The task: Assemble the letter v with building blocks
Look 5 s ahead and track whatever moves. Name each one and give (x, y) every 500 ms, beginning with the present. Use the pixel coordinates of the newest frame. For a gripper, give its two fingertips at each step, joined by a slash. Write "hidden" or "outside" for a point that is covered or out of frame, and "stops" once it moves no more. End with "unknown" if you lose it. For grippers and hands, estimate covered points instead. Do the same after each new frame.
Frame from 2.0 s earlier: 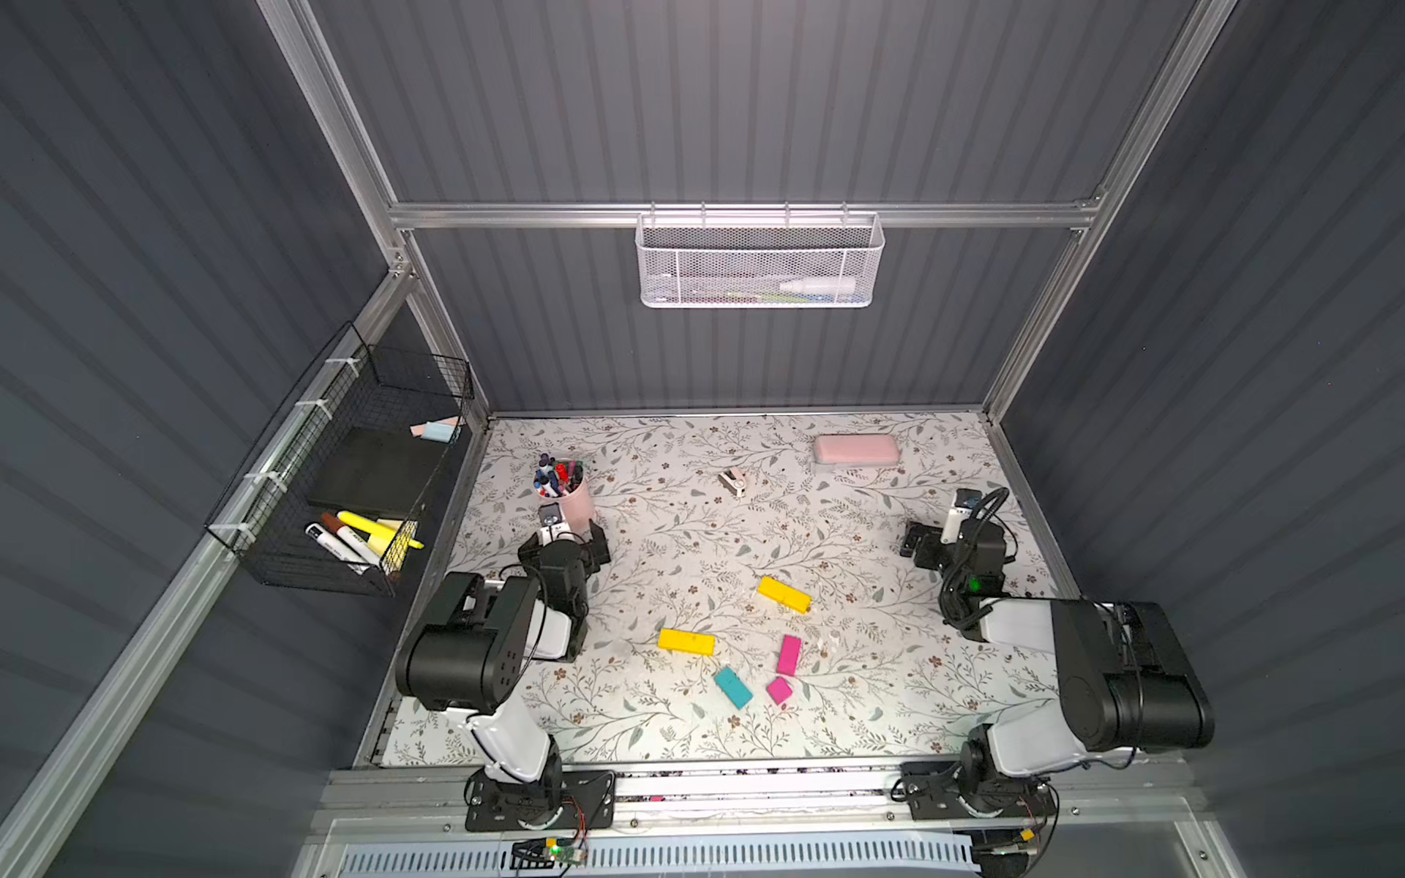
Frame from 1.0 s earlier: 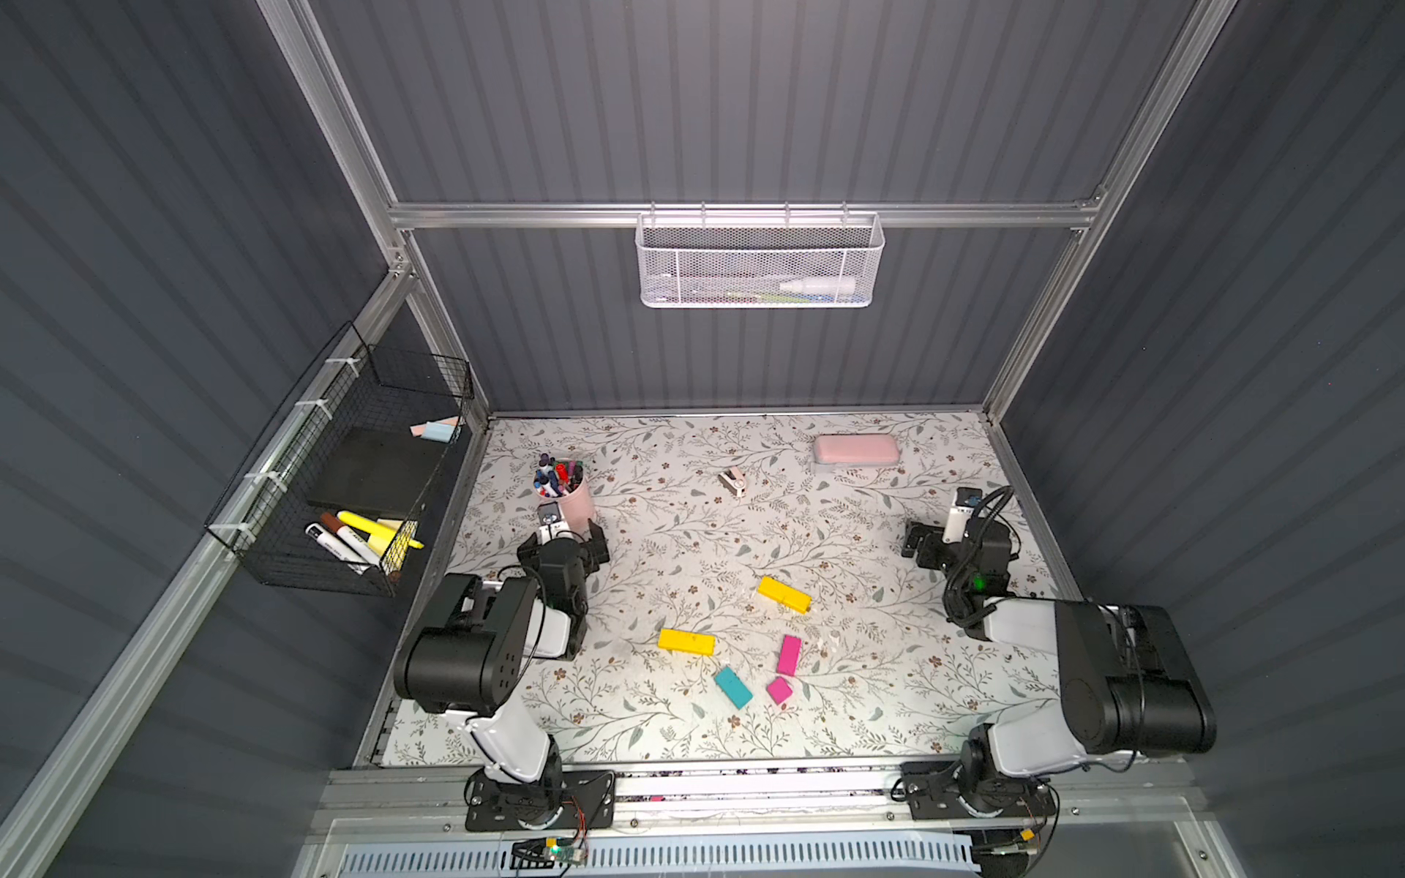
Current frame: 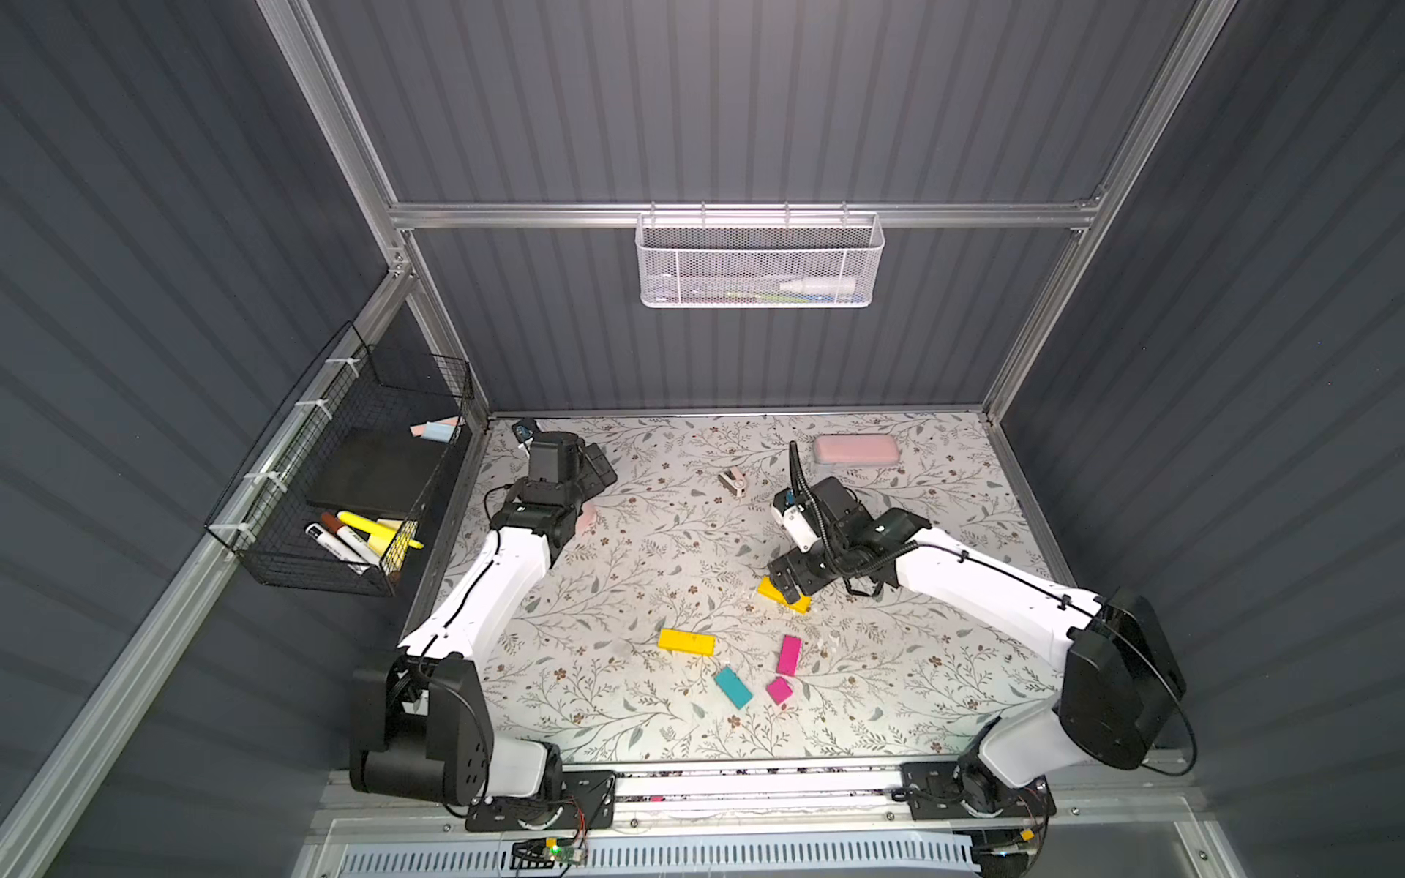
long yellow block: (784, 593) (784, 593) (784, 593) (784, 593) (778, 586) (752, 570) (719, 566) (707, 578) stops
robot's left gripper: (549, 478)/(598, 455) (557, 482)/(606, 458) (558, 482)/(607, 458) (556, 481)/(604, 457) (553, 480)/(602, 456) (519, 486)/(567, 455) stops
robot's right gripper: (772, 583)/(816, 555) (774, 619)/(816, 587) (771, 605)/(812, 578) (776, 599)/(800, 585) (778, 594)/(791, 586) (745, 572)/(756, 561) (715, 575)/(724, 563) (699, 585)/(707, 572) (697, 590)/(706, 576) (693, 595)/(713, 565) (699, 579)/(726, 546)

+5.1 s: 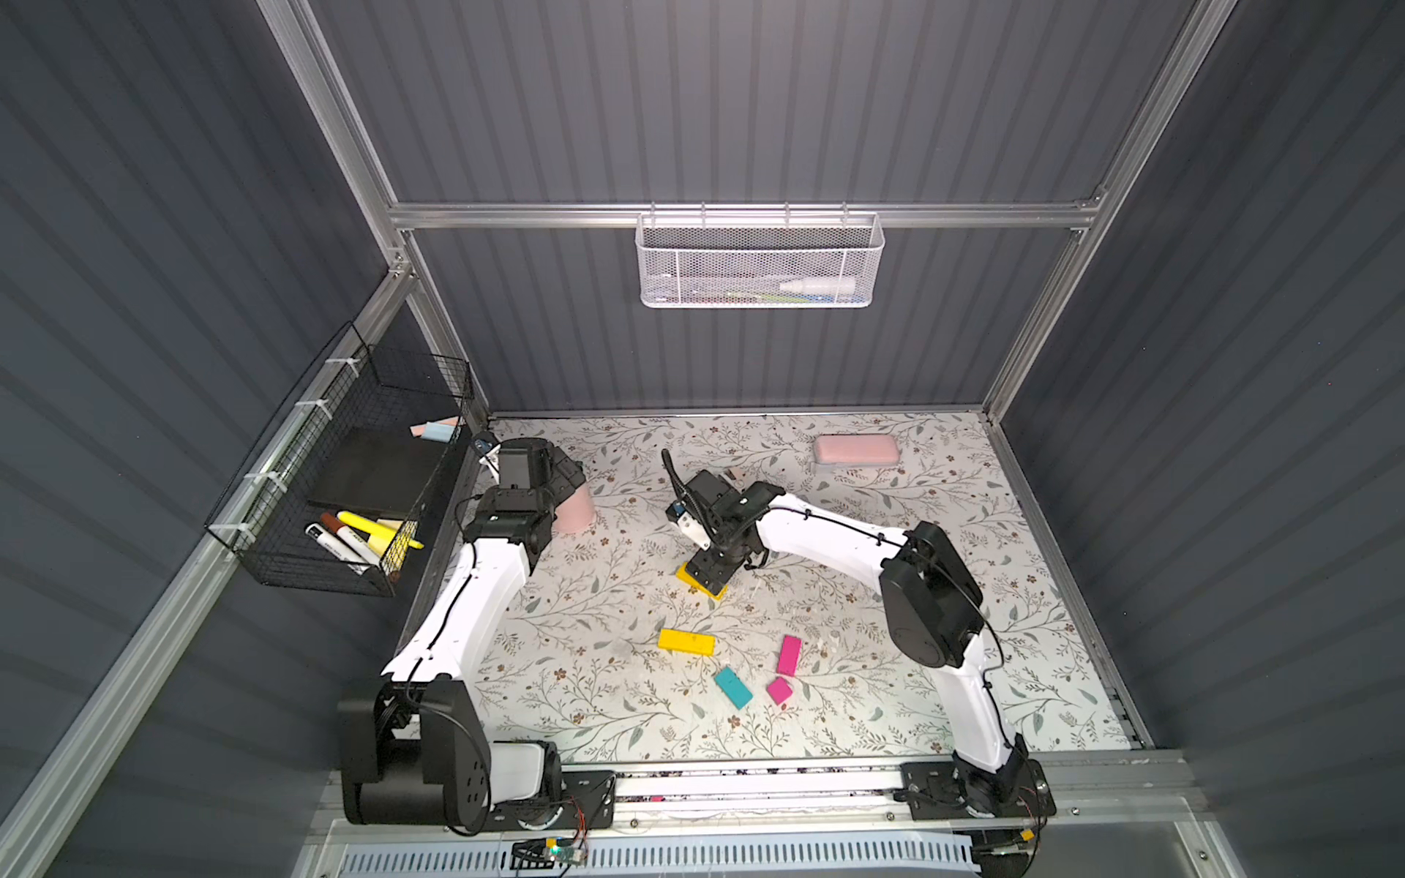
robot's right gripper: (700, 584)/(727, 551) (698, 593)/(723, 562) (694, 595)/(717, 568) (693, 593)/(706, 578) (695, 593)/(705, 580) (695, 595)/(705, 583) (690, 602)/(709, 578) (698, 596)/(733, 554) (713, 674)/(748, 626) (714, 700)/(748, 660) (721, 696)/(744, 669)

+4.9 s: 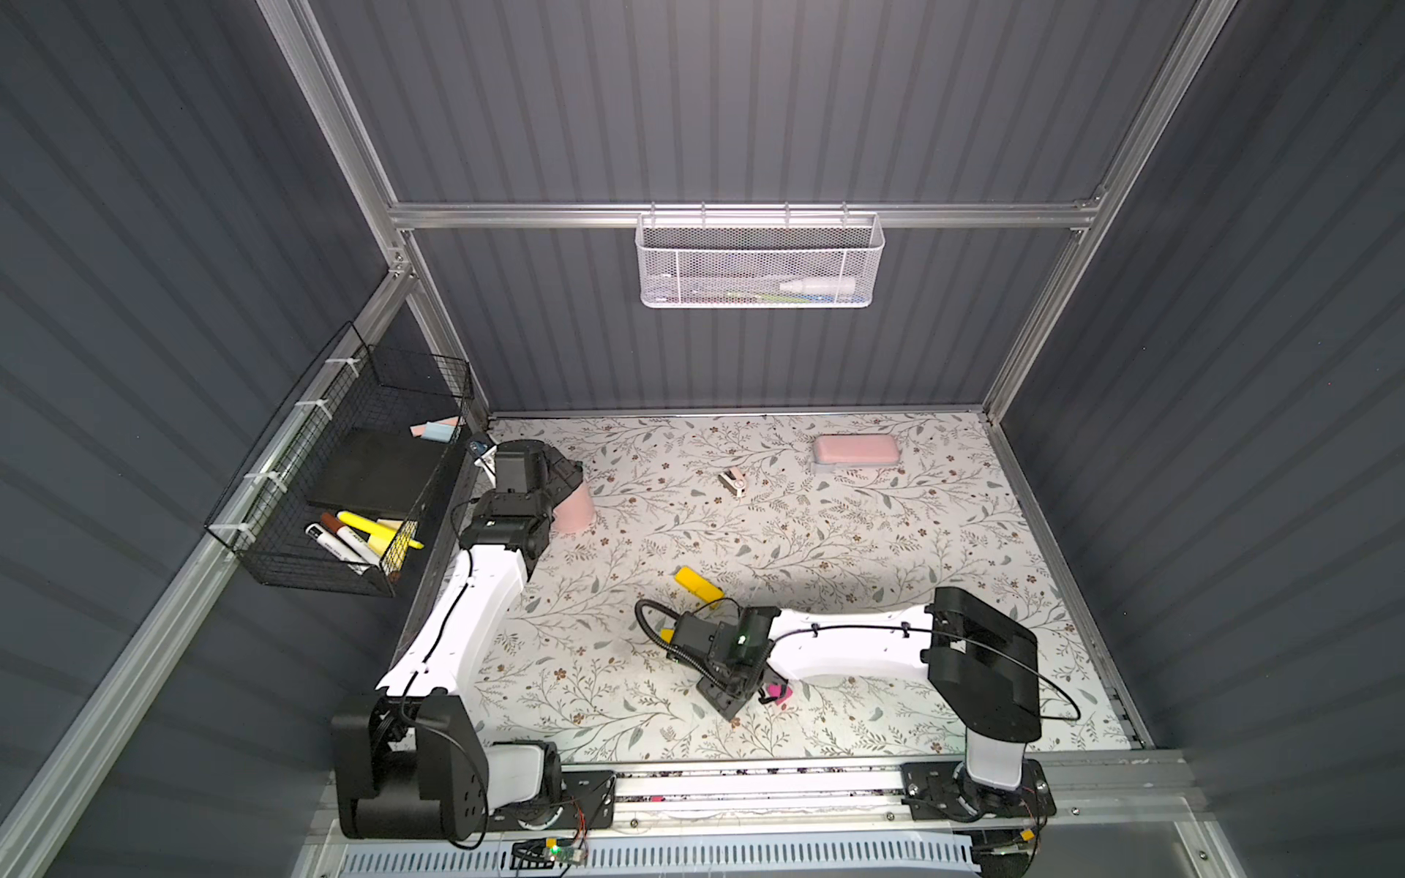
robot's right gripper: (718, 697)/(744, 667) (725, 697)/(746, 673) (729, 691)/(741, 678) (741, 635)/(753, 623) (738, 631)/(749, 619) (733, 625)/(743, 613) (731, 620)/(741, 608) (729, 617)/(739, 605) (727, 619)/(737, 607) (723, 621)/(737, 604) (728, 623)/(753, 595)

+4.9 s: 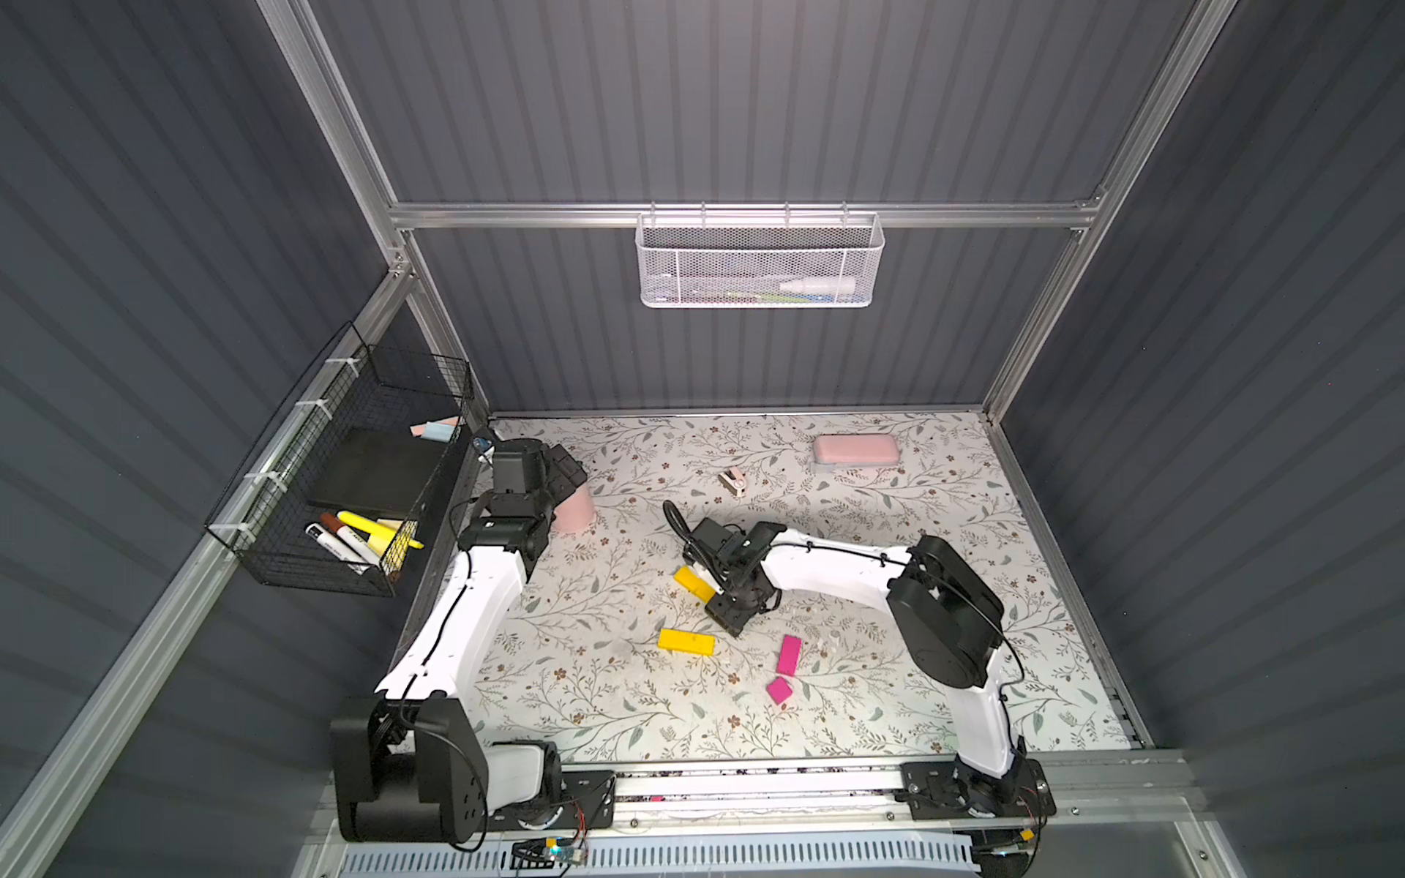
rectangular magenta block: (788, 654) (788, 654) (788, 654) (795, 661) (806, 672) (808, 674) (812, 682) stops
robot's right gripper: (725, 624)/(748, 597) (744, 641)/(775, 612) (736, 669)/(770, 638) (746, 681)/(780, 650) (766, 689)/(801, 659) (755, 680)/(790, 650) (762, 696)/(797, 665) (775, 709)/(809, 677) (763, 703)/(796, 671) stops

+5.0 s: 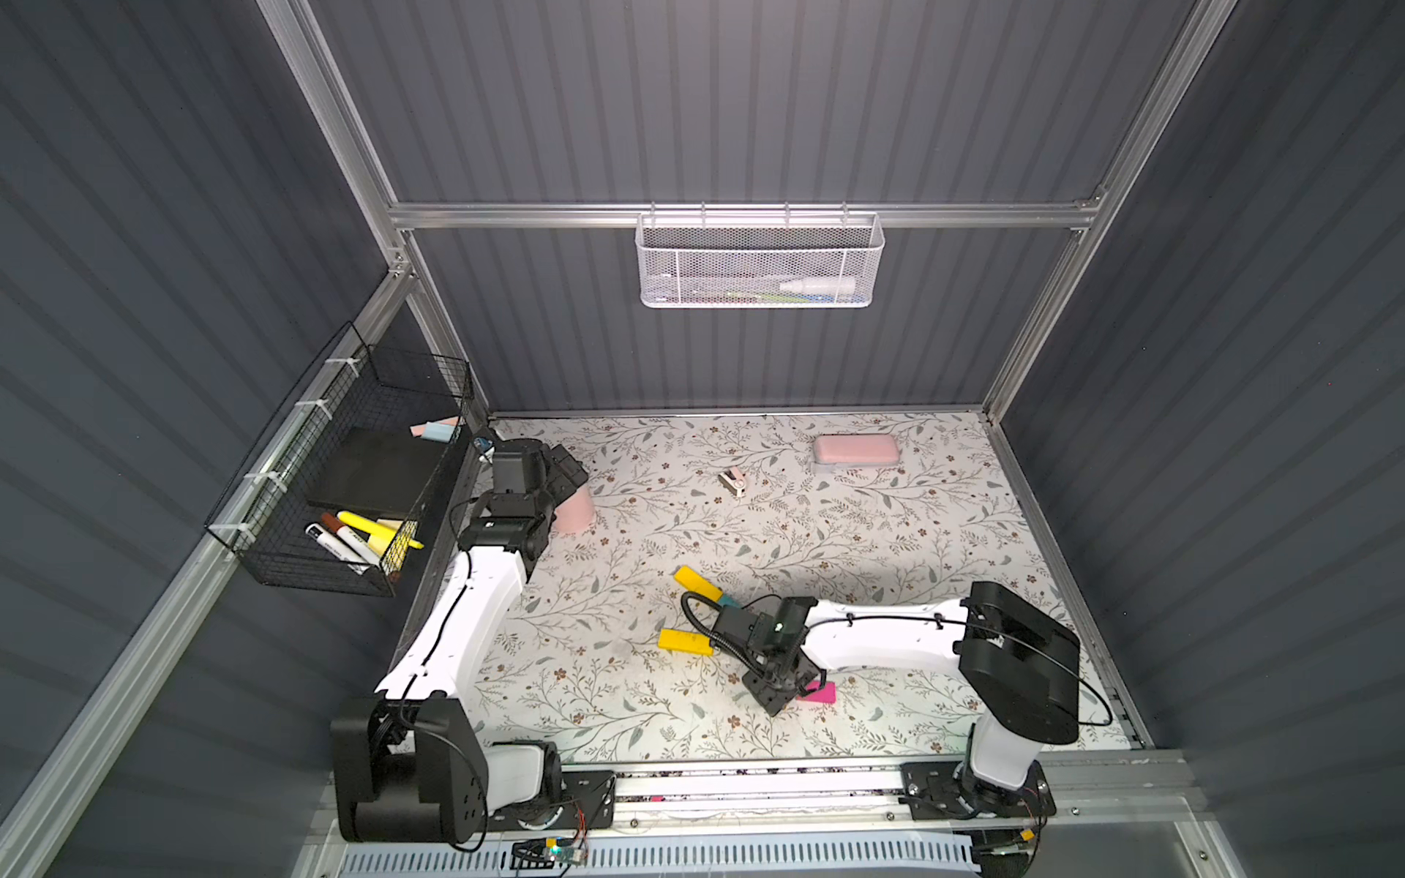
robot's right gripper: (766, 698)/(789, 677) (772, 695)/(785, 682) (771, 653)/(784, 641) (761, 650)/(772, 637) (755, 646)/(766, 633) (750, 638)/(761, 624) (750, 637)/(760, 624) (746, 635)/(757, 622) (743, 639)/(759, 619) (740, 641)/(768, 609) (750, 642)/(788, 603)

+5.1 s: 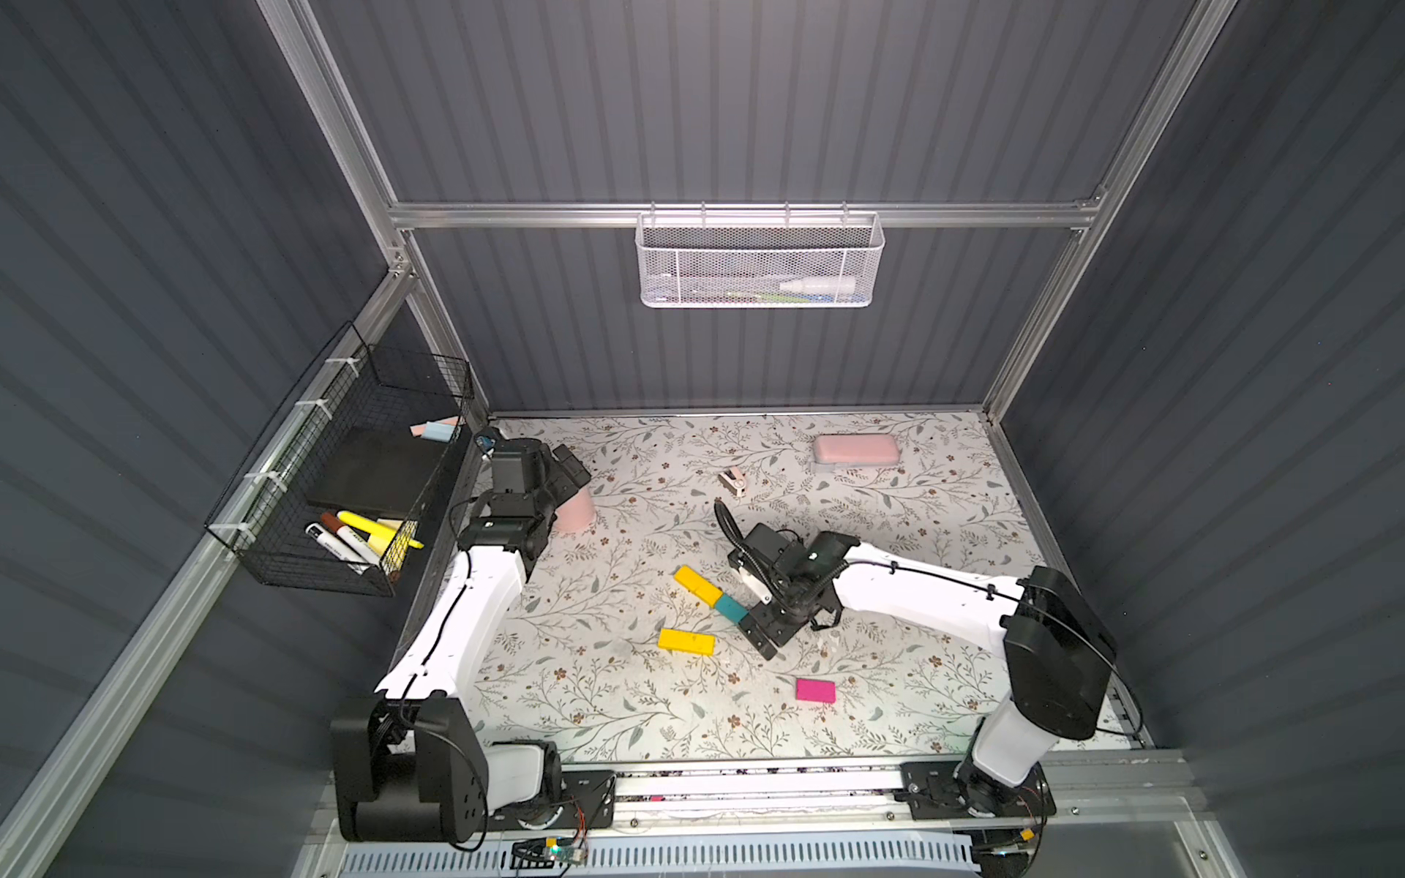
robot's left gripper: (525, 484)/(573, 455) (651, 449)/(702, 460) (791, 580)/(820, 633) (808, 648)/(826, 705) (806, 667)/(821, 719) (812, 667)/(824, 716) (817, 681)/(823, 702) (811, 657)/(818, 673) (815, 604)/(826, 616) (788, 574)/(800, 583) (776, 585)/(789, 594)
robot's right gripper: (754, 643)/(794, 605) (810, 570)/(864, 567) (895, 571)/(942, 604) (902, 578)/(945, 618) stops

